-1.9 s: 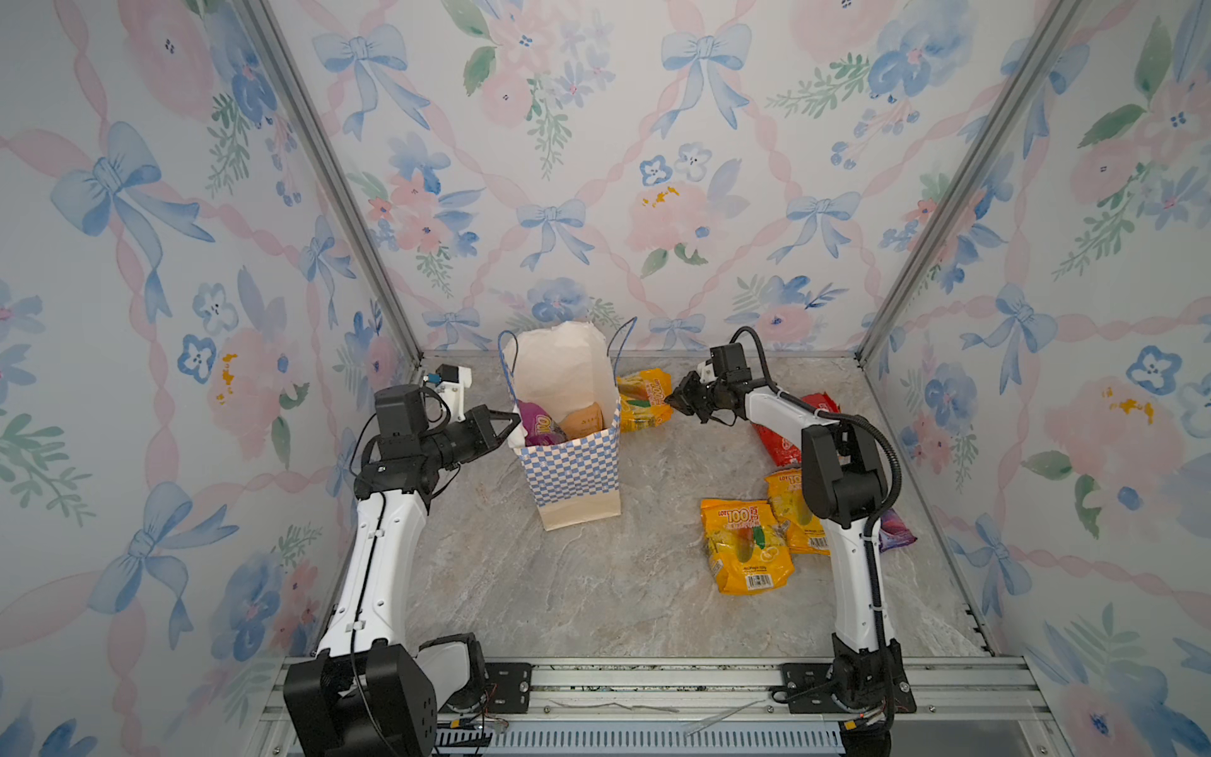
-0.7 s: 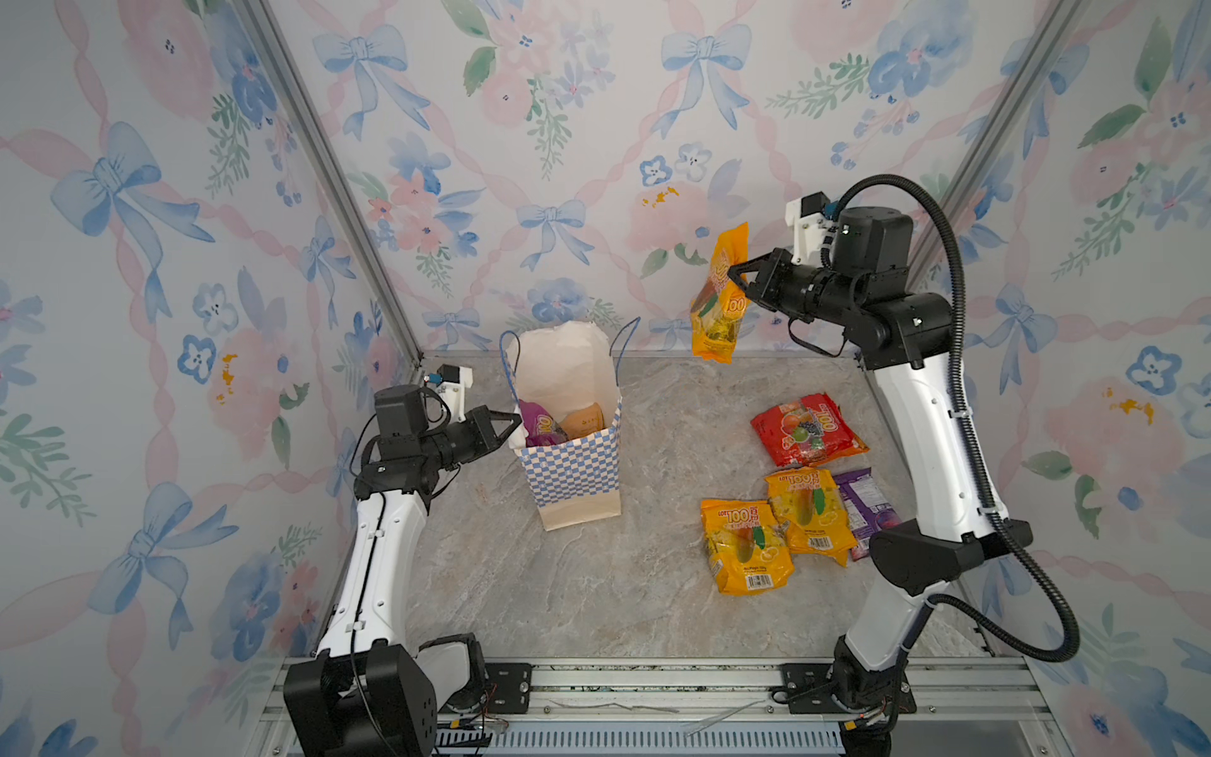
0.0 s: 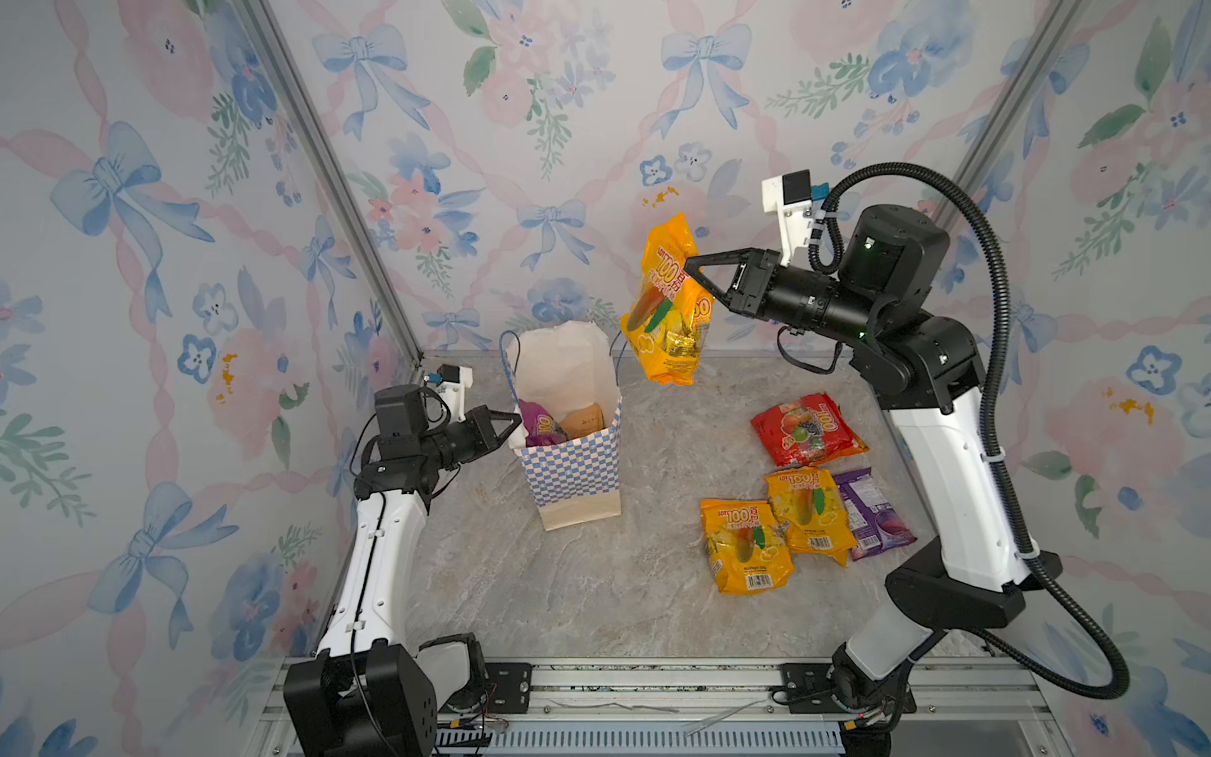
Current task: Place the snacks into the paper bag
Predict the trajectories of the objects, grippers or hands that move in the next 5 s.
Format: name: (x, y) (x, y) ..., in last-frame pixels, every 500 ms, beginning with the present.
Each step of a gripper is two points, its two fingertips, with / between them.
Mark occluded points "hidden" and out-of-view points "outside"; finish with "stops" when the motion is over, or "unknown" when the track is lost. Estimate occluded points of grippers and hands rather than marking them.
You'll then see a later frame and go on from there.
yellow snack pouch: (668, 303) (644, 464) (633, 599) (628, 627) (628, 628) (628, 628) (626, 625) (631, 613) (646, 551) (642, 453) (613, 387)
robot's right gripper: (686, 263)/(687, 264) (646, 262)/(647, 263) (619, 384)/(653, 374) (652, 498)/(696, 465) (660, 591)/(706, 570) (637, 633)/(682, 616) (632, 631)/(674, 619) (648, 605)/(650, 604) (670, 554)/(672, 554) (678, 452)/(680, 451) (635, 386)/(637, 385)

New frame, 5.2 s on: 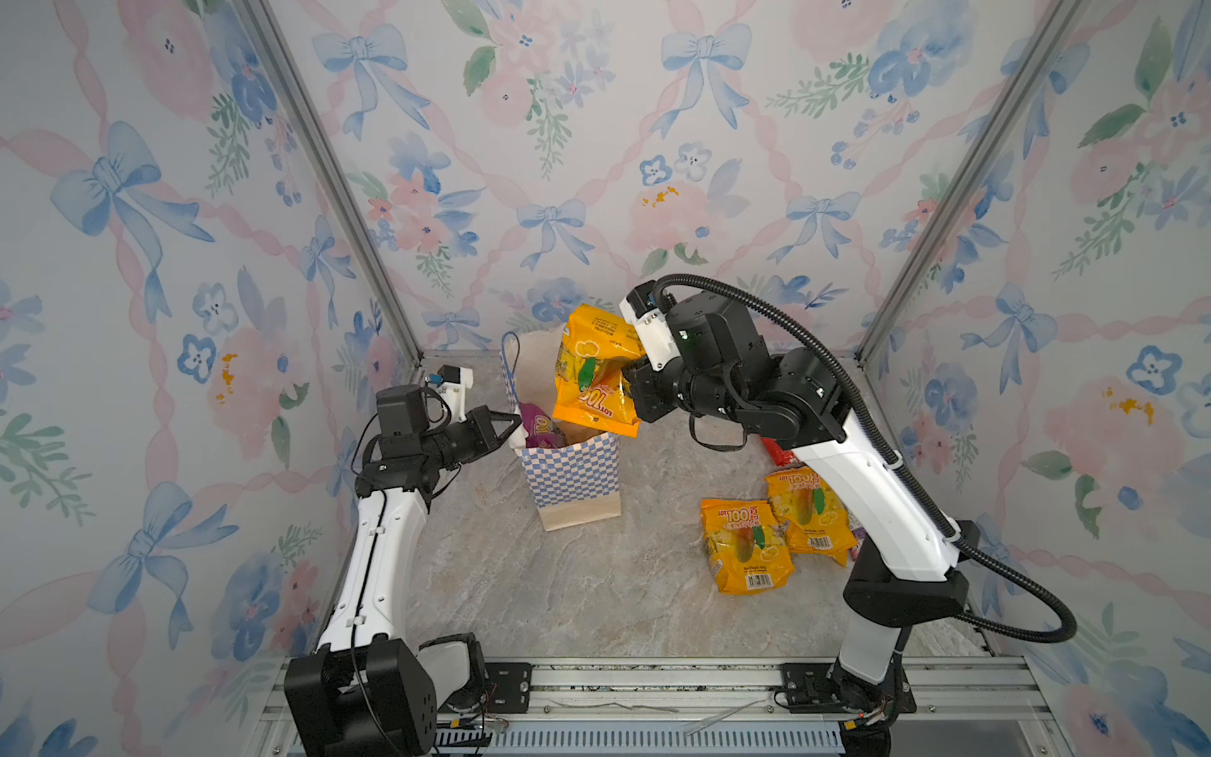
yellow snack pouch: (598, 371) (551, 356) (553, 354) (554, 358) (564, 391) (582, 417) stops
yellow snack pouch: (745, 545) (745, 545) (745, 545) (745, 545) (745, 545) (745, 545) (745, 545) (745, 545) (745, 545) (738, 541) (701, 524)
robot's right gripper: (626, 369)/(628, 368) (576, 360)/(578, 359) (578, 358)/(581, 357) (580, 356)/(585, 354) (559, 360)/(599, 345) (583, 338)/(638, 316) (773, 346)/(837, 349) (751, 483)/(804, 494) (767, 552)/(816, 575) (740, 551)/(784, 574) (704, 529)/(729, 539)

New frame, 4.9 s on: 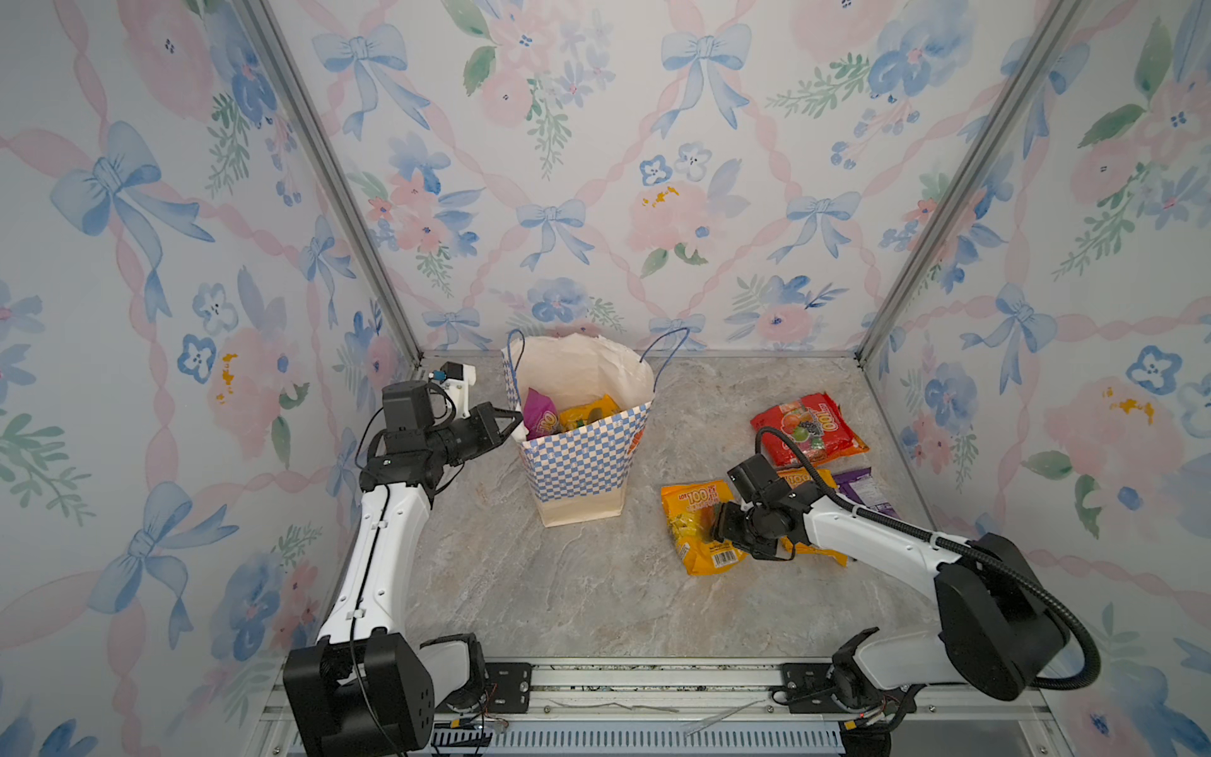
yellow snack pouch: (706, 526) (683, 517) (677, 517) (682, 517) (718, 479) (751, 401) (715, 337) (614, 328) (586, 348) (585, 365) (585, 375)
robot's right gripper: (711, 535)/(740, 546) (693, 515)/(730, 523) (696, 516)/(717, 518) (705, 514)/(707, 514) (736, 476)/(738, 476) (777, 408)/(780, 408) (729, 338)/(731, 338) (624, 321)/(626, 320) (594, 355)/(596, 354) (590, 368)/(593, 367) (595, 379)/(597, 378)

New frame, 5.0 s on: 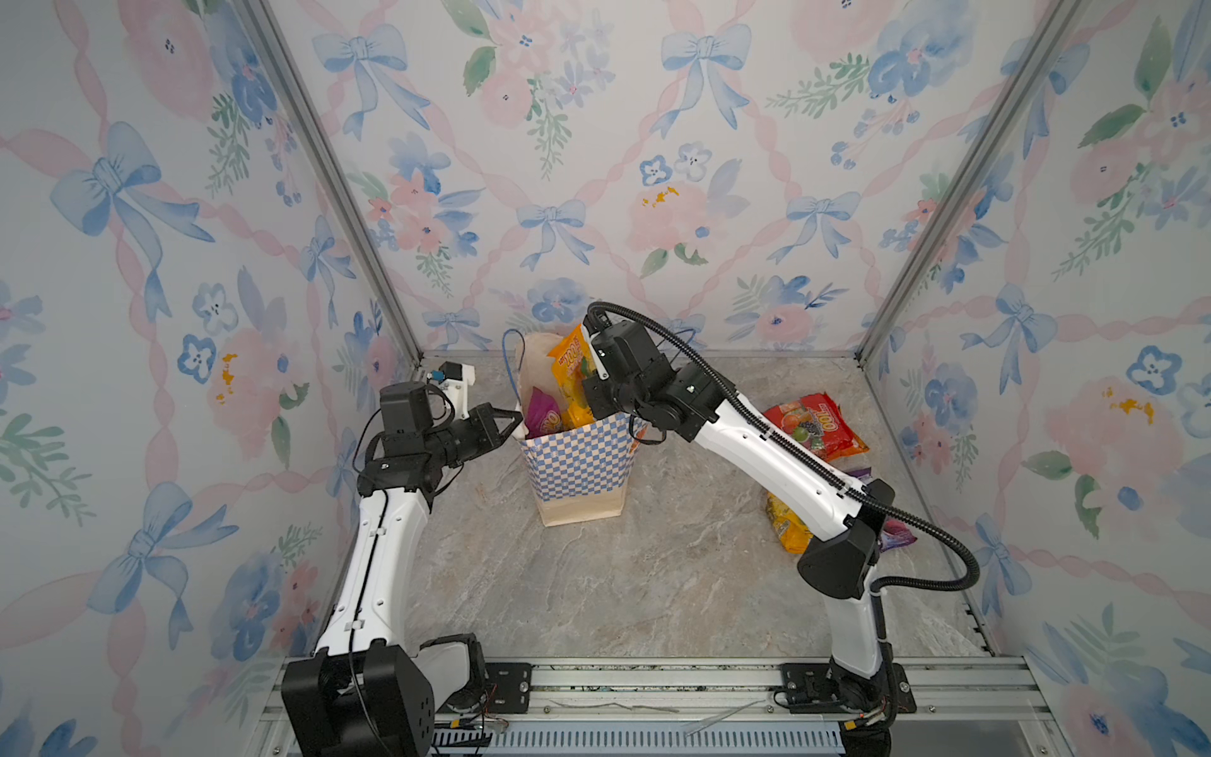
yellow snack pouch: (585, 375) (598, 414) stops
yellow snack pouch: (810, 513) (810, 513) (810, 513) (810, 513) (810, 513) (810, 513) (769, 500) (743, 492) (726, 488) (725, 479) (734, 460)
robot's right gripper: (595, 379)/(597, 378) (576, 363)/(600, 354) (620, 334)/(668, 321) (823, 412)/(871, 439) (818, 501)/(861, 535) (824, 507)/(864, 542) (761, 493)/(803, 514) (727, 484)/(769, 499) (724, 490)/(755, 498) (734, 492)/(737, 492) (739, 459)/(743, 460)

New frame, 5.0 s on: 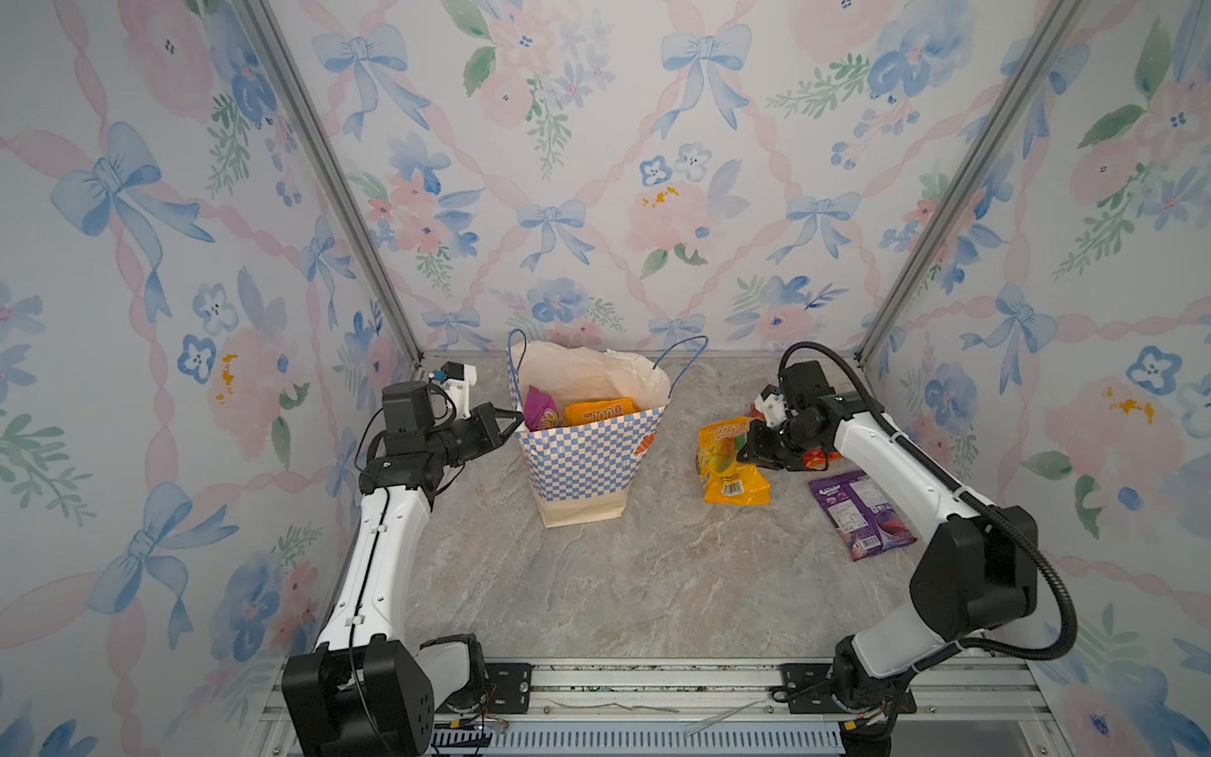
yellow snack pouch: (734, 460) (753, 378) (715, 312) (633, 342) (587, 362) (575, 370) (567, 380) (571, 389) (580, 399) (587, 407) (588, 407)
robot's right gripper: (739, 459)/(743, 460) (758, 380)/(763, 381) (724, 316)/(728, 317) (630, 343)/(635, 342) (591, 368)/(596, 367) (583, 375)/(588, 372) (578, 389)/(582, 386) (577, 389)/(583, 386) (576, 391)/(586, 384) (565, 387)/(589, 371) (620, 351)/(668, 331)

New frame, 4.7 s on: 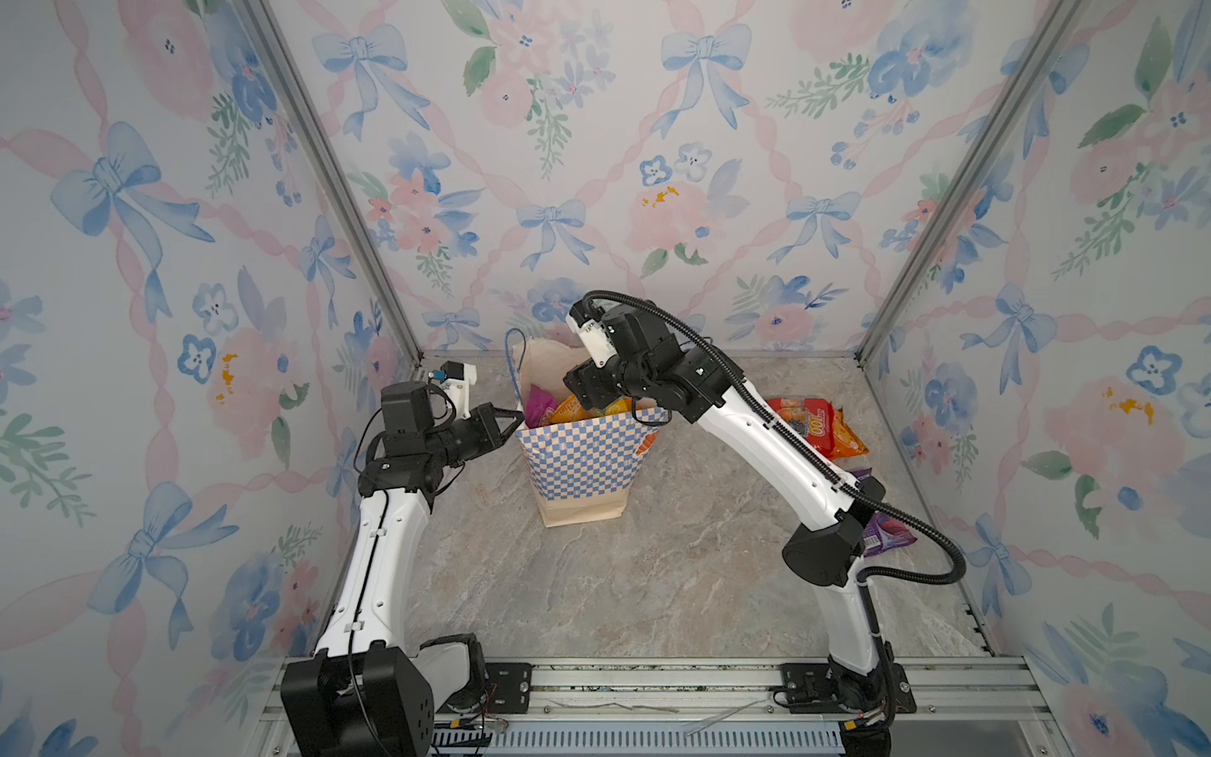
red snack packet: (793, 426) (793, 426) (793, 426) (793, 426) (793, 426) (791, 425) (788, 424) (798, 416) (814, 369) (769, 340) (708, 319)
robot's right gripper: (564, 381)/(597, 360) (695, 336)/(749, 329) (835, 398)/(877, 428) (814, 420)/(848, 451) (813, 415)/(846, 442) (810, 424)/(835, 444) (819, 430)/(819, 430) (815, 409)/(816, 409) (832, 360)/(833, 361) (828, 271)/(829, 272) (732, 276)/(733, 276)

